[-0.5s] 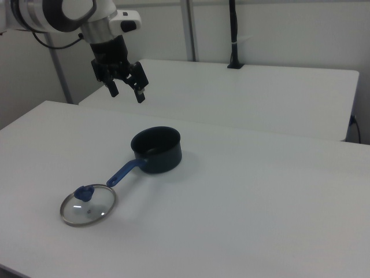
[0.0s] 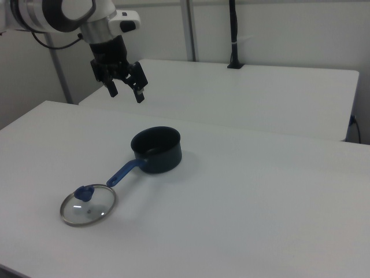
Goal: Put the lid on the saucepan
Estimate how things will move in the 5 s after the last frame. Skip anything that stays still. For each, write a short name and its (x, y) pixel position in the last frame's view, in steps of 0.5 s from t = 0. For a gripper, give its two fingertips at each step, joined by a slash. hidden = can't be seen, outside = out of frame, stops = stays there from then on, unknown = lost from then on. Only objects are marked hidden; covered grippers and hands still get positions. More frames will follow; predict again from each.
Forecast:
glass lid with blue knob: (88, 204) (88, 204) (88, 204) (88, 204) (88, 204) (90, 179) (92, 152) (98, 127) (143, 127) (149, 130) (152, 133)
gripper: (141, 101)/(117, 96) (123, 123)/(90, 122) (76, 166)/(48, 165) (82, 193)/(59, 190) (95, 193)/(75, 192) (95, 197)/(80, 196) (71, 173)/(55, 174) (108, 119)/(93, 116) (150, 122)/(138, 117) (155, 132)/(144, 127) (157, 131)/(147, 125)

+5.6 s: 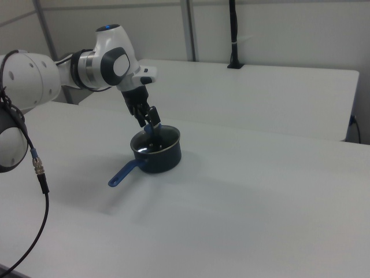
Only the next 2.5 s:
gripper: (157, 133)/(145, 127) (158, 129)/(144, 121) (136, 104)/(123, 95) (110, 111)/(95, 103) (135, 108)/(111, 105) (136, 109)/(111, 105)

